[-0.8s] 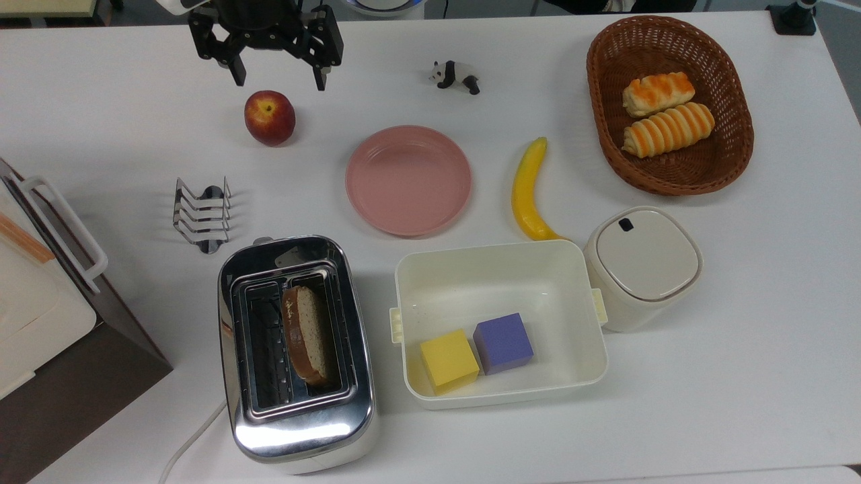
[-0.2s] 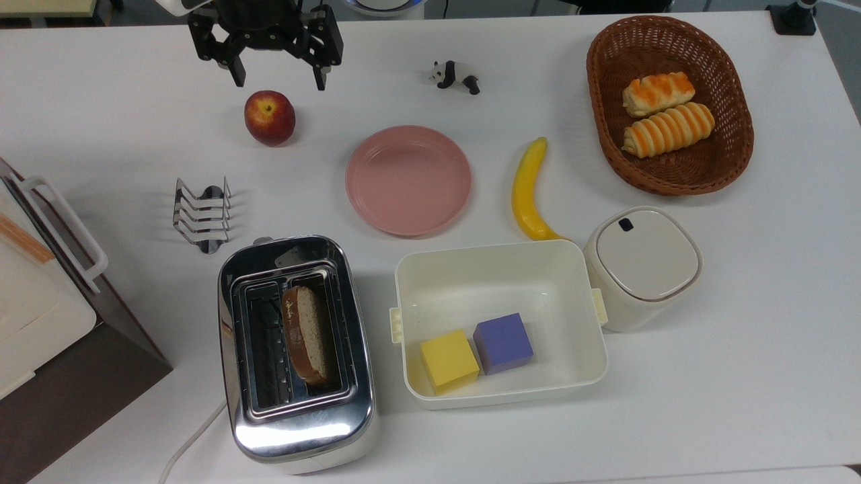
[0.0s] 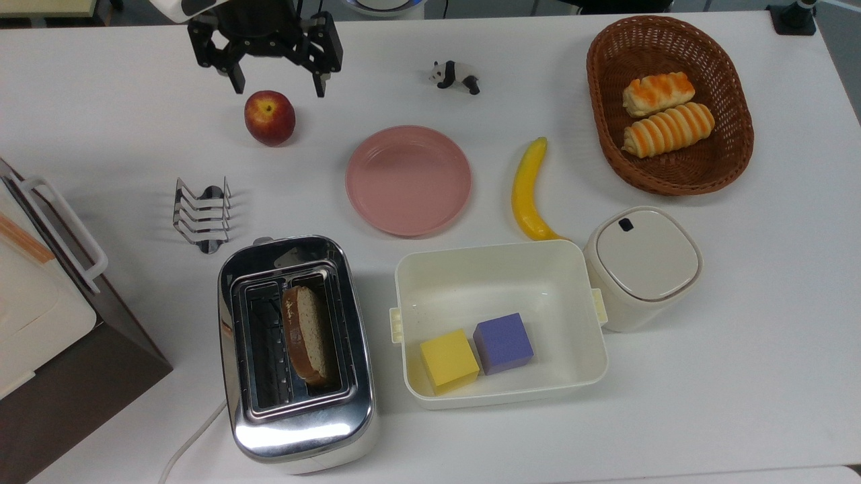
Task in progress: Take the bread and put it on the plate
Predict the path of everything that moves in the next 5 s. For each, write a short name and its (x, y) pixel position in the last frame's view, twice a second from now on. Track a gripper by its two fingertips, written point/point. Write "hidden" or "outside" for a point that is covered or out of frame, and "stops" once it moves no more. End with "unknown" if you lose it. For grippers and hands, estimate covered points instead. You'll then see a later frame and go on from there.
slice of brown bread: (309, 335) (309, 335) (309, 335) (310, 335) (314, 330) (290, 315) (269, 273) (304, 195) (370, 125) (428, 111) (447, 135)
gripper: (245, 88)/(319, 91) (245, 157)/(323, 159) (265, 250)/(339, 256) (271, 292)/(343, 299) (296, 313)/(318, 315) (287, 312)/(296, 313) (239, 220)/(247, 221) (269, 139)/(276, 140) (355, 109)/(361, 109) (410, 100)/(415, 99) (434, 143)/(438, 143)

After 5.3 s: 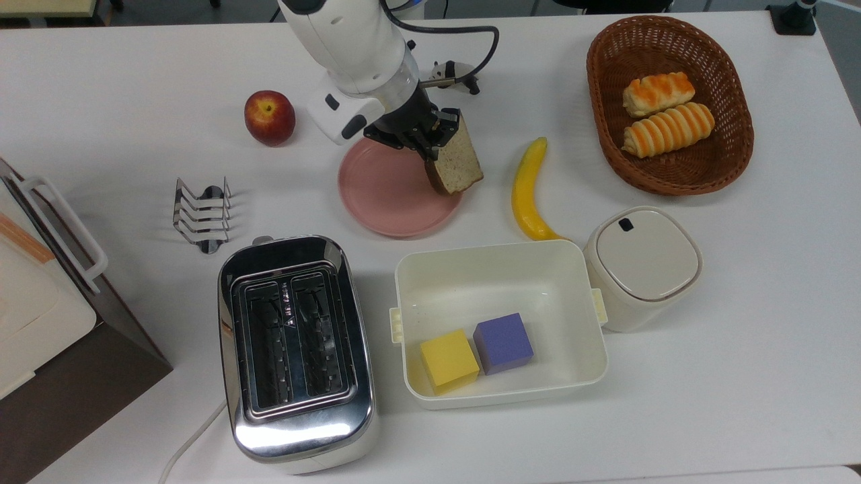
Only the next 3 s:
slice of brown bread: (452, 155) (430, 147) (419, 142) (419, 158) (420, 164) (401, 182) (401, 182)
gripper: (431, 155)/(436, 154) (419, 134)/(424, 133) (400, 135)/(405, 135) (402, 159)/(406, 159) (386, 160)/(428, 159) (362, 156)/(422, 153) (316, 123)/(386, 130)

